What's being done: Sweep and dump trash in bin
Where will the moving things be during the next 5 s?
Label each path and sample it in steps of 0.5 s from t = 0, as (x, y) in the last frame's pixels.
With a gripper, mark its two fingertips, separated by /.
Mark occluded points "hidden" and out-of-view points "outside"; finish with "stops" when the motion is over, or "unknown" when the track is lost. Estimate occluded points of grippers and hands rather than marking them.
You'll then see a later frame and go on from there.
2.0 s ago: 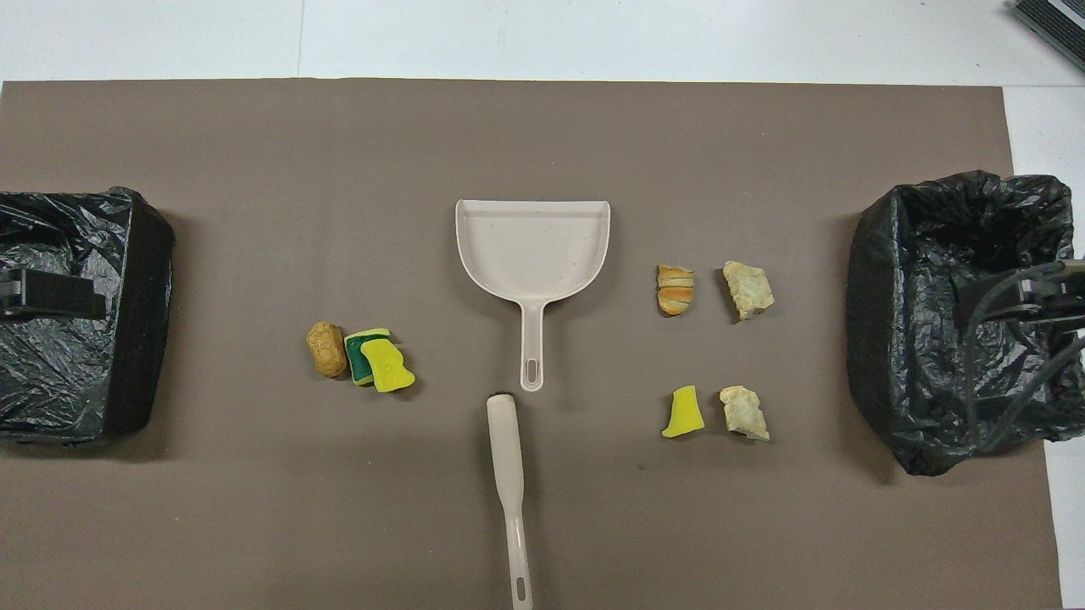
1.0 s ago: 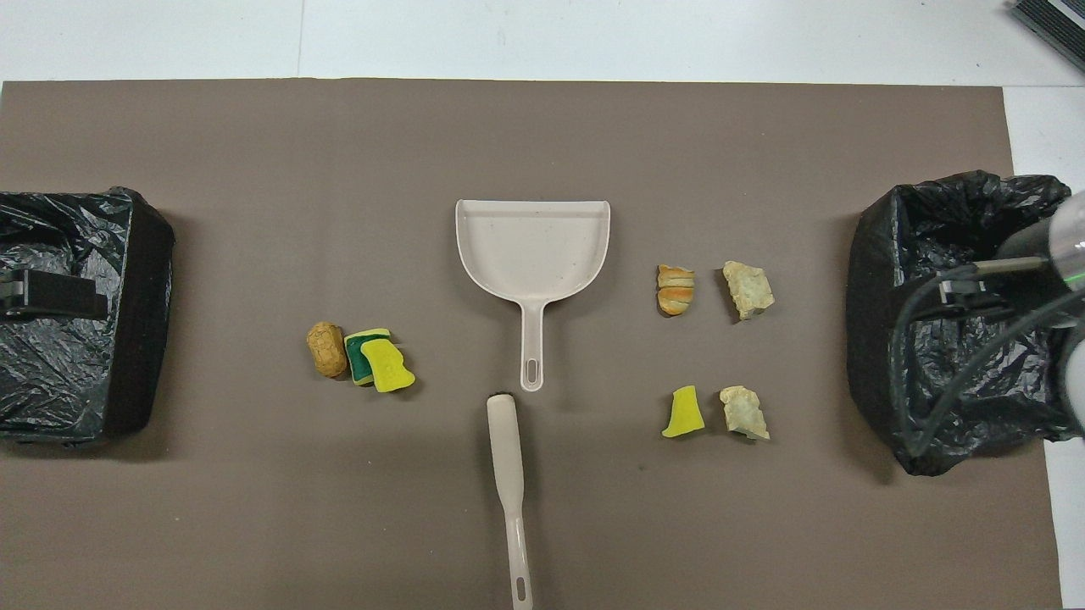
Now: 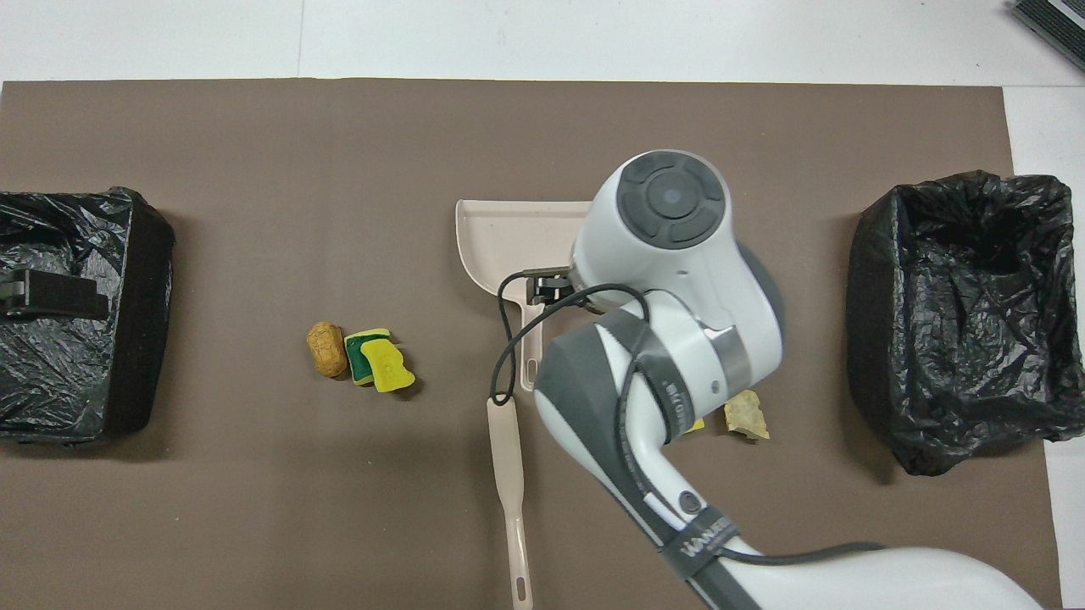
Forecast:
beige dustpan: (532, 264) (532, 264) (533, 261) (545, 238) (579, 196) (592, 205) (594, 231) (599, 258) (605, 269) (604, 288) (592, 334)
beige hand brush: (509, 495) (509, 495) (509, 495) (509, 495) (509, 495) (509, 495) (509, 495) (509, 495) (509, 495) (491, 487) (434, 464)
robot's left gripper: (101, 305)/(1, 315) (104, 305)/(4, 314) (105, 305)/(5, 315) (108, 309)/(8, 318) (239, 348)/(149, 351) (422, 426)/(343, 434) (520, 491)/(452, 498) (543, 534)/(478, 538) (539, 536)/(487, 538) (521, 533)/(504, 534) (467, 508)/(447, 509)
robot's right gripper: (625, 299)/(554, 300) (569, 336)/(505, 336) (554, 346)/(519, 346) (554, 326)/(533, 327) (634, 286)/(612, 294) (667, 276)/(649, 290) (696, 272)/(684, 291) (706, 278)/(699, 300) (710, 282)/(704, 304) (717, 279)/(713, 301) (704, 317)/(704, 339)

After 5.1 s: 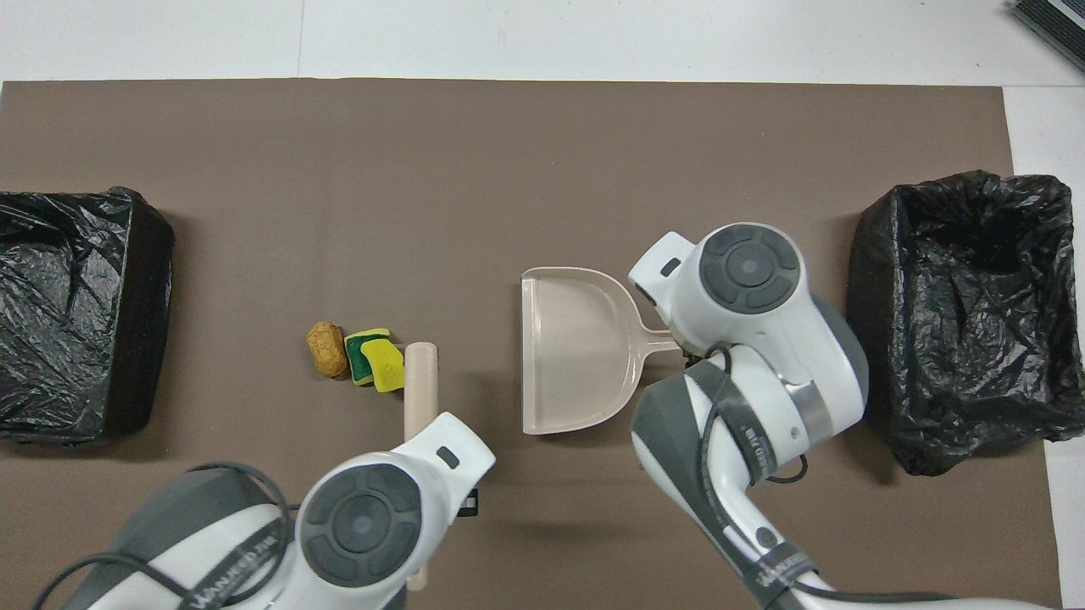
beige dustpan: (588, 347) (544, 381) (529, 383) (527, 378) (524, 373) (534, 355) (574, 315) (622, 289) (765, 278) (982, 292) (1074, 329)
beige hand brush: (419, 457) (282, 391) (256, 350) (330, 375) (427, 414) (449, 418) (431, 415) (398, 421) (461, 459) (515, 485) (517, 484)
brown nugget: (327, 349) (327, 349) (328, 349) (363, 356) (464, 380) (495, 369) (542, 339) (594, 316) (732, 307) (953, 320) (1064, 349)
green and yellow sponge piece: (366, 356) (366, 356) (367, 356) (396, 362) (495, 383) (527, 362) (571, 317) (621, 291) (758, 280) (980, 293) hidden
long yellow sponge piece: (388, 366) (388, 366) (389, 366) (414, 377) (515, 394) (547, 379) (597, 335) (651, 308) (792, 295) hidden hidden
robot's left gripper: (432, 499)/(412, 500) (297, 428)/(276, 431) (276, 386)/(257, 388) (345, 412)/(328, 413) (442, 451)/(425, 451) (486, 462)/(469, 462) (440, 434)/(422, 437) (441, 488)/(421, 490) (523, 513)/(505, 514) (532, 525)/(514, 526) (535, 515)/(493, 520)
robot's right gripper: (690, 328)/(692, 350) (637, 357)/(639, 379) (624, 362)/(625, 384) (621, 362)/(622, 383) (619, 357)/(619, 378) (633, 342)/(632, 363) (674, 298)/(674, 320) (779, 255)/(782, 277) (951, 235)/(955, 259) outside outside

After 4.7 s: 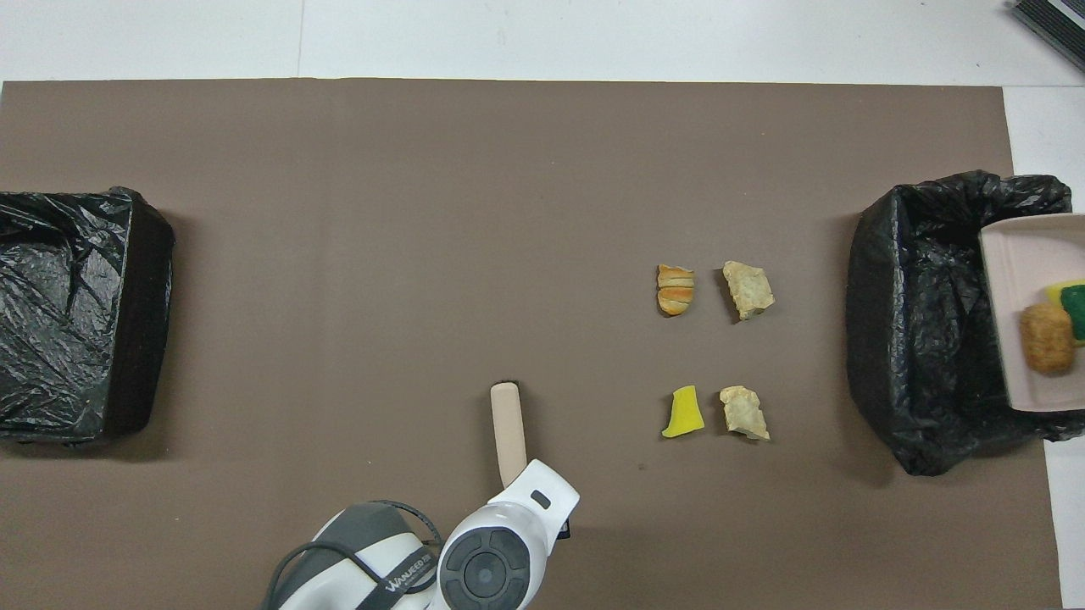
beige dustpan: (1065, 310) (1077, 340) (1072, 340) (1067, 332) (984, 328) (849, 298) (688, 265) (575, 244) (529, 242) stops
brown nugget: (1046, 337) (1059, 361) (994, 382) (978, 383) hidden hidden (978, 383) stops
green and yellow sponge piece: (1073, 310) hidden (1066, 346) (1007, 368) hidden hidden (1007, 368) stops
robot's left gripper: (531, 522)/(512, 524) (530, 495)/(468, 508) (473, 415)/(409, 434) (379, 381)/(306, 396) (253, 355)/(177, 364) (160, 333)/(69, 338) (112, 314)/(8, 319) (103, 307)/outside stops
robot's right gripper: outside outside outside outside outside (926, 331)/(914, 353) (735, 342)/(716, 355) (601, 321)/(579, 324) (549, 316)/(522, 317) (575, 310)/(510, 314) (554, 396)/(487, 404)

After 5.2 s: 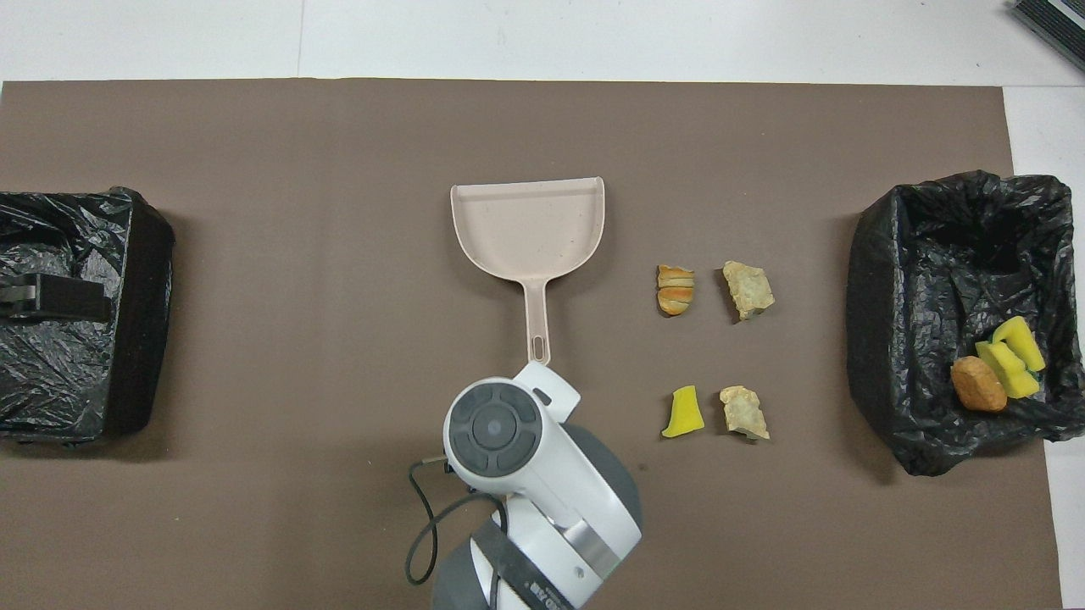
beige hand brush: (514, 483) (514, 483) (515, 484) (520, 487) (573, 498) (657, 437) (738, 382) (759, 410) (736, 418) (730, 337) (790, 300)
pale bread chunk: (743, 412) (743, 412) (743, 412) (743, 412) (743, 412) hidden hidden (728, 408) (705, 399) (688, 377) (688, 378)
yellow sponge wedge: (683, 413) (683, 413) (683, 413) (683, 413) (683, 413) hidden (683, 413) (678, 411) (668, 407) (653, 403) (653, 403)
robot's left gripper: (103, 307)/outside (104, 307)/outside (104, 307)/outside (104, 307)/outside (104, 307)/outside (104, 307)/(0, 314) (104, 307)/(1, 314) (104, 307)/(1, 314) (105, 307)/(1, 314) (105, 307)/(2, 314) (250, 287)/(162, 294)
robot's right gripper: (542, 453)/(478, 462) (550, 511)/(501, 516) (529, 534)/(503, 537) (553, 553)/(535, 553) (616, 517)/(598, 513) (713, 434)/(693, 431) (779, 441)/(760, 437) (783, 512)/(764, 508) (717, 448)/(699, 444) (758, 367)/(739, 366) (812, 339)/(795, 343)

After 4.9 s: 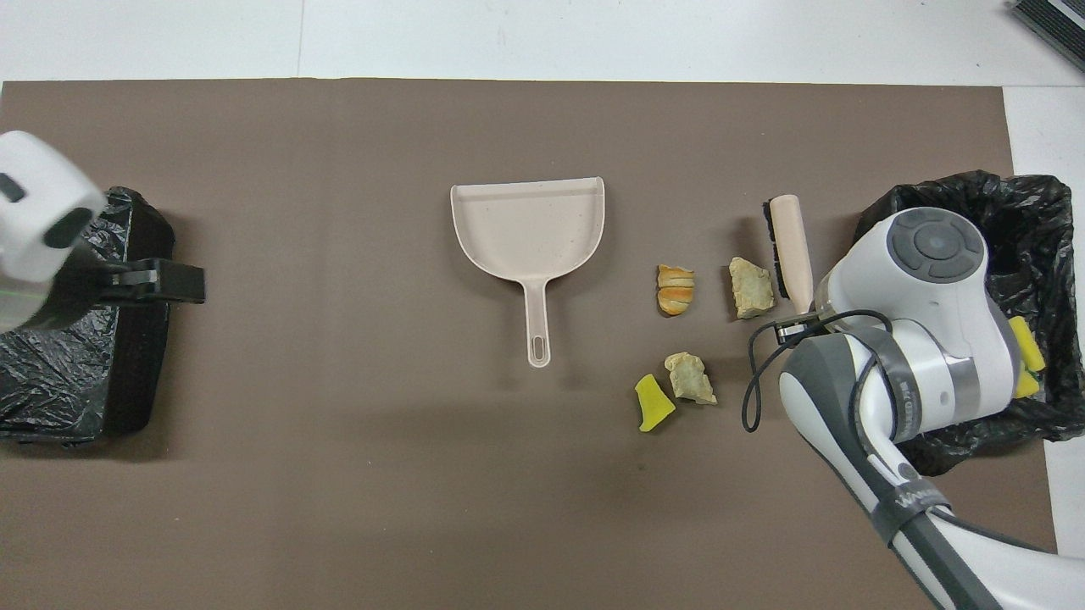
beige dustpan: (529, 244) (529, 244) (529, 244) (529, 244) (529, 244) (529, 244) (528, 243) (517, 232) (471, 250) (461, 293) (459, 334)
beige hand brush: (800, 295) (756, 324) (736, 358) (753, 341) (771, 337) (771, 337) (770, 339) (755, 352) (736, 415) (703, 439) (683, 447)
small striped croissant: (675, 290) (668, 295) (637, 317) stops
pale bread chunk: (751, 288) (717, 320) (687, 364) (687, 364) (687, 364) (687, 364) (687, 364) (687, 364) (685, 364) (669, 369) (662, 371)
pale bread chunk: (688, 378) (685, 382) (673, 398) (673, 398) (673, 398) (673, 398) (673, 398) (673, 398) (673, 398) (651, 400) (639, 401)
yellow sponge wedge: (653, 403) (650, 406) (636, 417) (636, 417) (636, 417) (636, 417) (636, 417) (636, 417) (636, 417) (618, 417) (607, 416)
robot's left gripper: (196, 291)/(103, 297) (417, 305)/(340, 316) (508, 304)/(443, 314) (534, 303)/(470, 309) (561, 313)/(499, 317) (553, 315)/(508, 319) (537, 312)/(516, 313) (498, 303)/(477, 299) (420, 317)/(401, 304) (382, 337)/(372, 318) (373, 367)/(367, 346)
robot's right gripper: (820, 339)/(802, 342) (797, 359)/(783, 369) (768, 395)/(756, 405) (796, 372)/(782, 382) (802, 376)/(788, 384) (801, 377)/(786, 385) (800, 379)/(784, 386) (779, 409)/(761, 412) (754, 475)/(736, 476) (709, 494)/(692, 493) (675, 504)/(658, 498)

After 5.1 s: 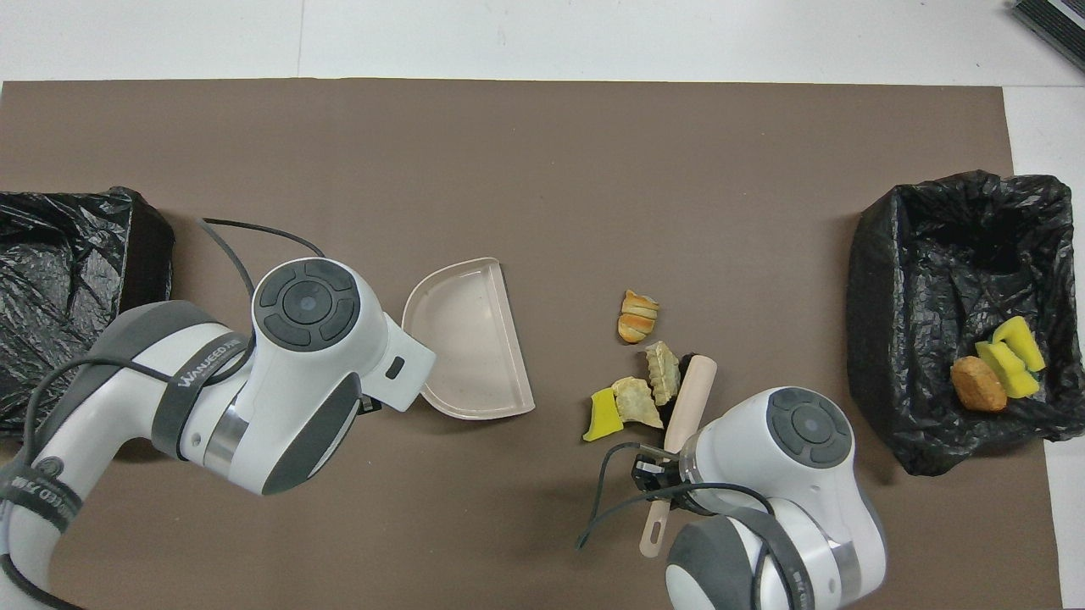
beige dustpan: (458, 346) (458, 354) (458, 354) (458, 354) (458, 354) (458, 354) (460, 352) (461, 351) (461, 347) (453, 327) (431, 307)
beige hand brush: (678, 449) (610, 440) (523, 415) (539, 395) (608, 366) (677, 343) (577, 376) (521, 395) (534, 396) (575, 407) (570, 432)
small striped croissant: (637, 317) (634, 313) (634, 313) (634, 313) (634, 313) (624, 317) (530, 344) (480, 354) (483, 348) (481, 321) (459, 298)
pale bread chunk: (661, 371) (611, 358) (511, 320) (485, 320) (471, 322) (471, 322) (471, 319) (456, 313) (454, 310) (437, 290) (412, 271)
pale bread chunk: (636, 402) (576, 387) (491, 363) (474, 367) (468, 368) (468, 368) (467, 367) (446, 373) (449, 368) (442, 347) (424, 329)
yellow sponge wedge: (604, 415) (546, 406) (483, 398) (481, 401) (483, 400) (483, 400) (484, 398) (480, 398) (482, 390) (483, 363) (464, 341)
robot's left gripper: (369, 374)/(364, 353) (368, 385)/(364, 364) (368, 385)/(364, 364) (369, 386)/(364, 365) (369, 386)/(364, 365) (369, 387)/(364, 365) (372, 387)/(366, 366) (380, 393)/(372, 373) (386, 391)/(377, 371) (372, 376)/(359, 358) (328, 339)/(311, 325)
robot's right gripper: (668, 502)/(652, 495) (594, 492)/(578, 485) (521, 470)/(504, 467) (538, 458)/(520, 459) (667, 396)/(649, 397) (702, 391)/(685, 394) (592, 425)/(576, 431) (543, 446)/(527, 451) (586, 441)/(568, 446) (595, 470)/(576, 473) (545, 547)/(526, 549)

